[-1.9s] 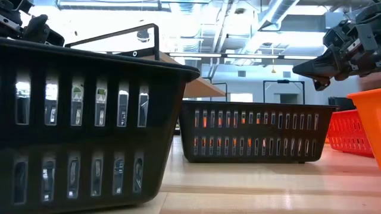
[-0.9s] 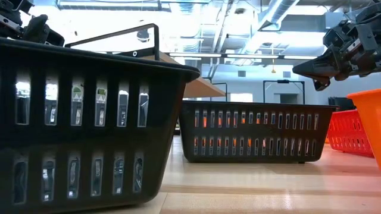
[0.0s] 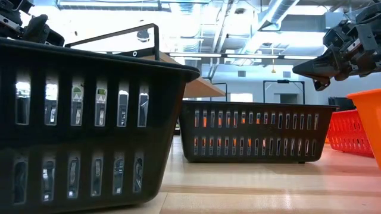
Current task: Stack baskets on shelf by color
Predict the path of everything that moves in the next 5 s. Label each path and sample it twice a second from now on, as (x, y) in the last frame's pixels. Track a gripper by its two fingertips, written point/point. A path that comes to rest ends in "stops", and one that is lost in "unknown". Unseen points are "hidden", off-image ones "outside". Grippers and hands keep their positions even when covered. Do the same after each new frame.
robot's left gripper: (42, 16)/outside (42, 16)/outside (85, 26)/outside (90, 47)/(88, 23) (90, 49)/(89, 26) (88, 22)/(82, 1) outside outside outside outside outside
robot's right gripper: (293, 72)/(292, 74) (293, 72)/(292, 73) (293, 71)/(292, 73) (293, 69)/(292, 72) (293, 69)/(292, 72) (295, 15)/(292, 24) outside (304, 51)/(316, 56) (310, 96)/(317, 95) (319, 126)/(324, 121) (324, 130)/(325, 130)

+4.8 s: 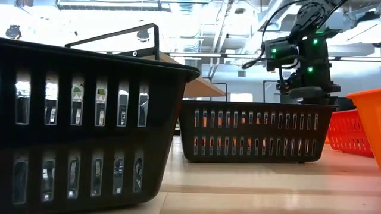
orange plastic basket: (321, 129) (323, 111) (249, 31) (193, 10) (195, 51) (193, 71) (195, 75) stops
robot's right gripper: (320, 129)/(324, 127) (320, 107)/(321, 107) (250, 12)/(250, 12) (212, 6)/(211, 6) (218, 55)/(217, 55) (217, 76)/(217, 76) (218, 77)/(217, 77) (219, 78)/(215, 76) (218, 74)/(209, 68) (232, 53)/(233, 55) (270, 62)/(279, 66)

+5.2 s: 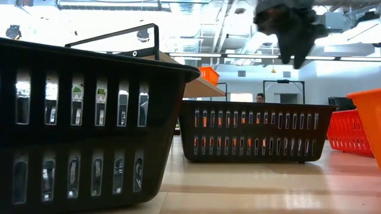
orange plastic basket: (238, 132) (238, 132) (238, 132) (238, 132) (259, 110) (250, 49) (219, 15) (203, 27) (195, 46) (196, 54) (196, 54)
robot's right gripper: (285, 65)/(298, 70) (262, 108)/(282, 116) (248, 102)/(267, 112) (253, 130)/(268, 134) (275, 118)/(275, 118) (261, 46)/(261, 46) (230, 30)/(231, 30) (216, 34)/(216, 34) (211, 57)/(212, 57) (214, 62)/(215, 62) (213, 61)/(215, 62)

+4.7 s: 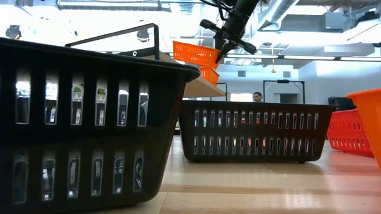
orange plastic basket: (196, 55) (196, 54) (195, 59) (195, 65) (195, 65) (192, 73) (194, 73) (195, 74) (197, 74) stops
robot's right gripper: (214, 61)/(215, 63) (213, 61)/(215, 62) (212, 60)/(217, 63) (207, 57)/(216, 63) (207, 42)/(216, 49) (203, 53)/(210, 58) (185, 37)/(190, 43) (178, 65)/(182, 69) (181, 62)/(185, 65) (214, 27)/(218, 30) outside/(292, 2)

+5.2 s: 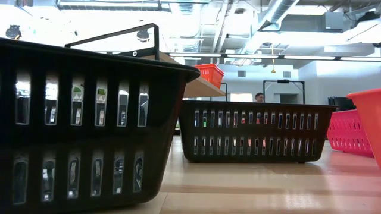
orange plastic basket: (372, 127) (372, 127) (372, 127) (369, 129) (366, 130) (361, 131) (353, 23) (265, 5) (212, 24) (199, 51) (203, 57)
robot's right gripper: outside/(355, 1) outside outside outside outside outside outside outside (218, 27)/(218, 27) (206, 55)/(206, 55) (211, 60)/(212, 61)

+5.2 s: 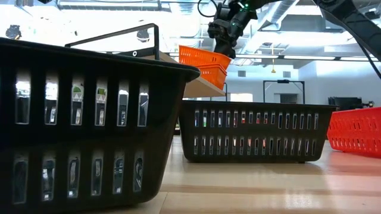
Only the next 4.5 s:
orange plastic basket: (205, 59) (204, 71) stops
robot's right gripper: (211, 59)/(212, 61) (210, 58)/(212, 62) (225, 41)/(228, 47) (256, 45)/(259, 50) (258, 89)/(260, 92) (253, 106)/(254, 108) (258, 118)/(260, 119) (260, 123)/(261, 124) (262, 125)/(263, 125) (259, 106)/(259, 106)

